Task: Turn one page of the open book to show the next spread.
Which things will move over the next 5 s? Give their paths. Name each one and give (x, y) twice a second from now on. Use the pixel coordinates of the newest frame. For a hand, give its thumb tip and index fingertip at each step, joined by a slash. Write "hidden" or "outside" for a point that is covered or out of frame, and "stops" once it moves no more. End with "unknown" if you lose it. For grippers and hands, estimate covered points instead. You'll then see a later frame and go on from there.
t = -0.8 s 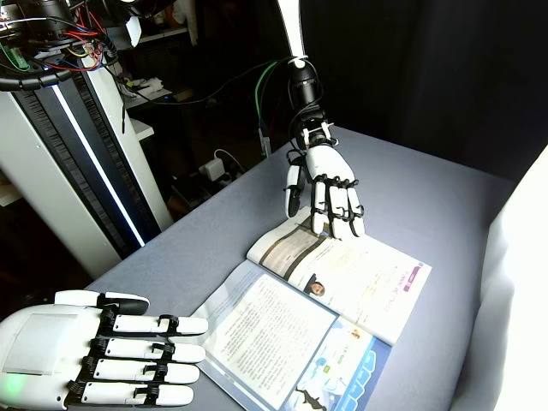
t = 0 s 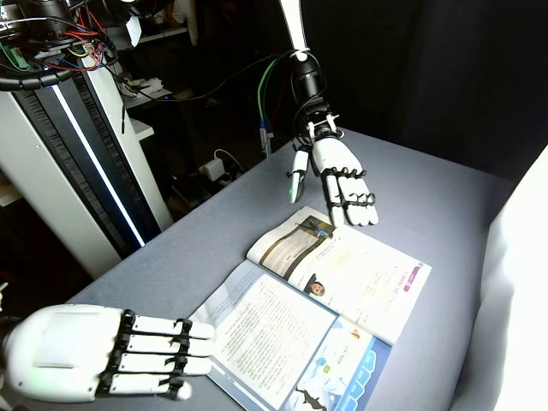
book page with blue illustration: (284, 348) (284, 348) (284, 348) (301, 331) (319, 314) (344, 275) (347, 273) (343, 273) (337, 274) stops
left robot hand: (146, 319)/(214, 331) (155, 306)/(218, 329) (165, 307)/(226, 329) (188, 293)/(250, 313) (211, 279)/(273, 297) (244, 232)/(304, 237) (242, 182)/(305, 168) (223, 150)/(282, 120) (201, 194)/(266, 181) (181, 253)/(252, 265) (171, 277)/(238, 302)
right robot hand: (294, 202)/(338, 226) (286, 187)/(350, 216) (289, 187)/(352, 214) (295, 187)/(352, 211) (301, 187)/(352, 209) (310, 190)/(352, 207) (307, 189)/(352, 208) (310, 189)/(353, 208) (309, 186)/(355, 199) (298, 187)/(350, 201) (289, 189)/(345, 206)

